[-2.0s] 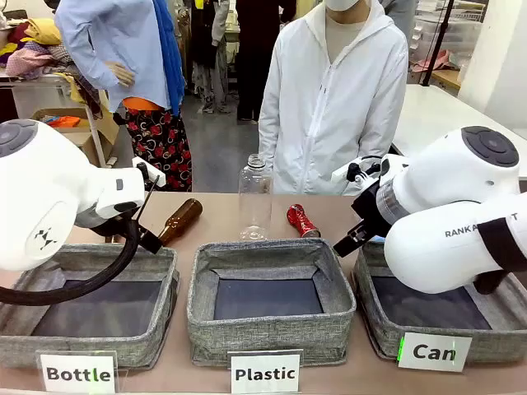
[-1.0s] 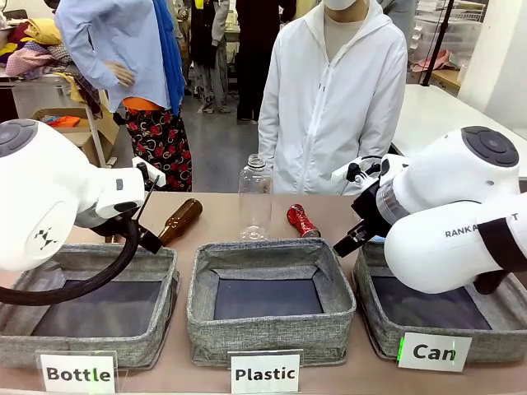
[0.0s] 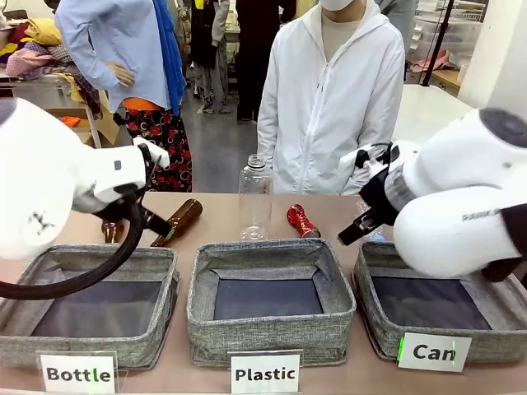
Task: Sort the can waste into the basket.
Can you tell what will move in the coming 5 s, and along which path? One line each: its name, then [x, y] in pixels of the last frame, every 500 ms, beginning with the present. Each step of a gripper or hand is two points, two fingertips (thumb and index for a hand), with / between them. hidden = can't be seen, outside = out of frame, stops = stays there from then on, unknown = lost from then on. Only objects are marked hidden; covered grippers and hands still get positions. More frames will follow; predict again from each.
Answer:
large clear plastic bottle: [255, 198] [255, 198] [255, 198] [255, 198] [255, 198] [255, 198] [255, 198] [255, 198] [259, 194] [270, 224] [269, 284]
hand on the left: outside outside outside outside outside [265, 178]/[258, 183] [263, 142]/[251, 146] [273, 159]/[257, 157] [258, 152]/[247, 157] [243, 176]/[235, 186] [237, 212]/[238, 226]
robot's left gripper: [170, 236]/[141, 218] [150, 207]/[125, 194] outside outside outside stops
robot's right gripper: [368, 222]/[340, 240] [386, 200]/[358, 199] [476, 184]/[476, 157] outside outside outside [467, 191]/[453, 164] [385, 184]/[357, 177] [399, 185]/[376, 178] [525, 209]/[525, 188] outside

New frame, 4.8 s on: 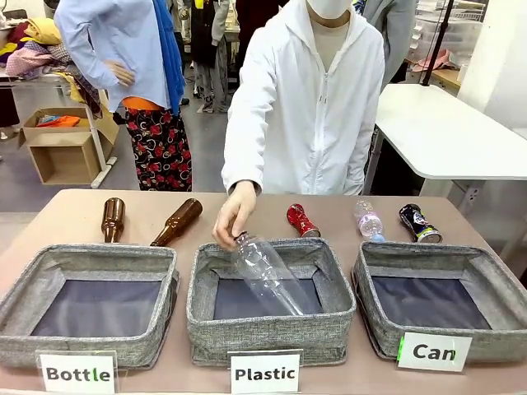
large clear plastic bottle: [270, 280] [268, 290] stops
brown glass bottle: [178, 222] [178, 222] [178, 222] [178, 222] [178, 222] [178, 222] [178, 222] [178, 222] [177, 223] [169, 206] [158, 206]
crushed red can: [303, 222] [303, 222] [303, 222] [303, 222] [303, 222] [303, 222] [303, 222] [303, 222] [303, 222] [302, 224] [318, 229]
hand on the left: [236, 234]/[233, 247] [238, 180]/[245, 194] [265, 185]/[267, 192] [273, 189]/[270, 193] [267, 192]/[262, 196] [255, 184]/[250, 189] [242, 174]/[237, 179] [216, 173]/[206, 179] [199, 200]/[175, 205] [183, 188]/[160, 201] [181, 173]/[163, 189]
robot's right gripper: outside outside [466, 170]/[445, 150] [376, 172]/[343, 172] [339, 198]/[306, 204] [344, 200]/[308, 203] [320, 206]/[285, 206] [311, 221]/[278, 221] [314, 221]/[282, 220] [299, 236]/[296, 236] [303, 234]/[293, 234]

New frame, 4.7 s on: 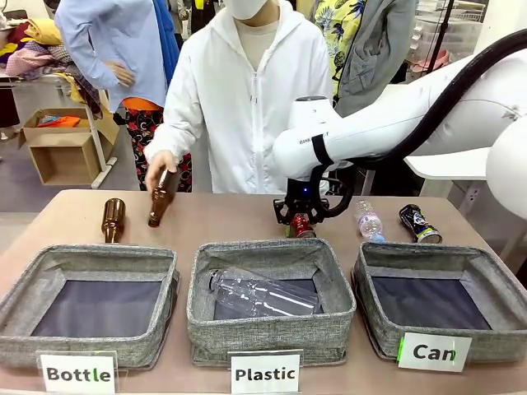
brown glass bottle: [163, 195] [155, 214] [147, 232] [140, 251] [132, 269] [124, 288] [118, 303] stops
crushed red can: [301, 225] [329, 233] [357, 241] [385, 248] [413, 256] [441, 264] [462, 274] [451, 291] [441, 309] stops
hand on the left: [173, 170]/[154, 188] [186, 174]/[169, 190] [199, 178]/[184, 192] [212, 182]/[200, 193] [225, 186]/[215, 195] [238, 190]/[230, 196] [248, 193]/[242, 198] [249, 193]/[243, 198] [249, 193]/[244, 198] [262, 193]/[256, 197] [264, 193]/[259, 197]
hand on the right: outside outside outside outside outside outside outside outside outside [325, 174]/[319, 187] [363, 194]/[370, 203]
robot's right gripper: [308, 235]/[288, 234] [304, 234]/[295, 234] [313, 223]/[304, 223] [326, 214]/[317, 214] [366, 220]/[359, 221] [434, 277]/[433, 285] [462, 277]/[464, 286] [454, 272]/[458, 292] [445, 264]/[451, 291] [418, 264]/[412, 281] [398, 252]/[392, 231]

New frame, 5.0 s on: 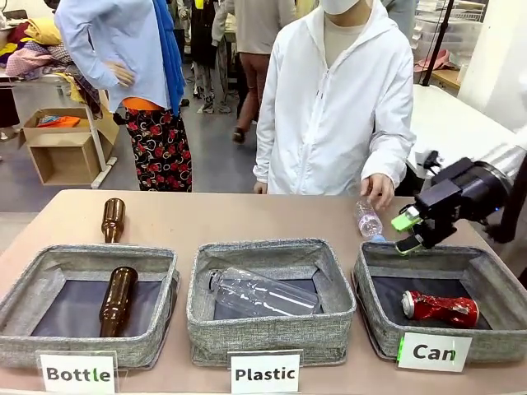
small plastic bottle with blue cap: [370, 223] [370, 214] [370, 206] [341, 207] [308, 220] [296, 243] [283, 266] [281, 279] stops
hand on the left: [264, 193]/[259, 197] [265, 193]/[260, 198] [265, 193]/[260, 198] [269, 193]/[264, 197] [273, 192]/[268, 197] [273, 192]/[268, 196] [273, 191]/[268, 196] [271, 191]/[266, 196] [267, 193]/[262, 198] [260, 193]/[255, 198] [253, 193]/[247, 197]
hand on the right: [363, 194]/[370, 203] [361, 195]/[375, 204] [358, 196]/[380, 205] [336, 199]/[349, 211] [309, 210]/[311, 224] [294, 230]/[298, 242] [280, 250]/[286, 260] [280, 237]/[285, 246] [294, 189]/[293, 195] outside outside
robot's right gripper: [398, 252]/[392, 231] [405, 227]/[415, 188] [418, 206]/[433, 168] [416, 207]/[431, 169] [417, 207]/[432, 169] [417, 207]/[432, 169] [417, 207]/[432, 169] [417, 207]/[432, 169] [418, 208]/[432, 170] [455, 195]/[438, 169] [467, 187]/[438, 172]

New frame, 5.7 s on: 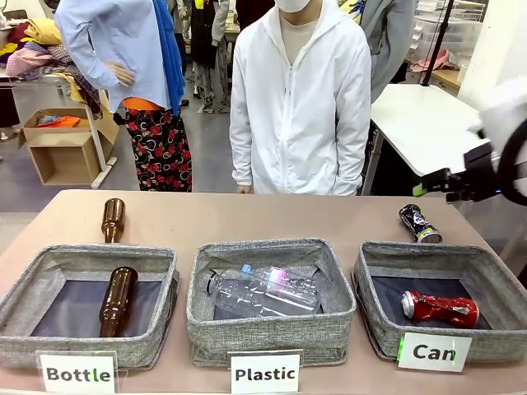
brown glass bottle: [118, 303] [118, 303] [118, 303] [118, 303] [118, 303] [118, 303] [119, 303] [125, 304] stops
brown glass bottle: [113, 222] [113, 222] [113, 222] [113, 222] [109, 220] [92, 212] [80, 213] [89, 251] [98, 288] [100, 303] [96, 303]
crushed black can: [420, 225] [420, 225] [420, 225] [420, 225] [421, 223] [426, 212] [433, 208] [448, 229] [463, 251] [464, 266] [455, 276]
hand on the left: [248, 193]/[242, 197] [251, 193]/[246, 197] [205, 198]/[195, 203] [159, 204]/[143, 208] [119, 206]/[99, 212] [103, 196]/[86, 211] [91, 190]/[77, 211] [100, 197]/[86, 212] [108, 204]/[95, 213] [139, 204]/[127, 211] [185, 199]/[176, 205]
robot's right gripper: [443, 202]/[413, 193] [430, 214]/[401, 209] [432, 219]/[403, 216] [424, 225]/[402, 222] [418, 230]/[410, 229] [420, 231]/[408, 230] [430, 196]/[420, 196] [427, 197]/[421, 201] [458, 263]/[468, 276] [459, 253]/[483, 280] [459, 253]/[486, 283]

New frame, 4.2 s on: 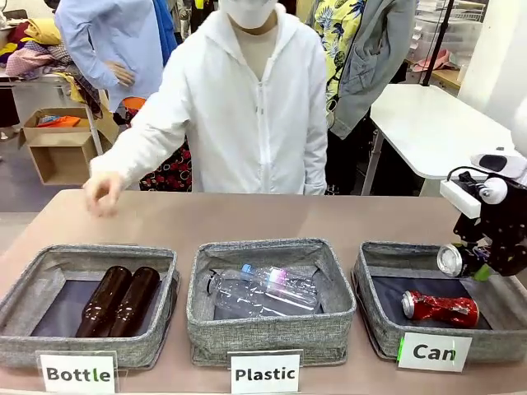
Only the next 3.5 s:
brown glass bottle: [133, 304] [130, 304] [126, 304] [122, 304] stops
brown glass bottle: [102, 304] [98, 303] [94, 303] [90, 303] stops
crushed black can: [469, 260] [460, 270] [451, 279] [444, 287] stops
hand on the left: [111, 207]/[98, 214] [157, 202]/[147, 208] [203, 197]/[196, 203] [242, 194]/[236, 199] [246, 195]/[240, 199] [260, 194]/[254, 199] [279, 194]/[273, 199] [290, 193]/[285, 198]
robot's right gripper: [464, 266]/[476, 279] [458, 253]/[484, 281] [458, 250]/[489, 284] [446, 242]/[464, 270] [449, 204]/[460, 196] [447, 184]/[453, 149] [444, 189]/[449, 157] [446, 189]/[451, 157]

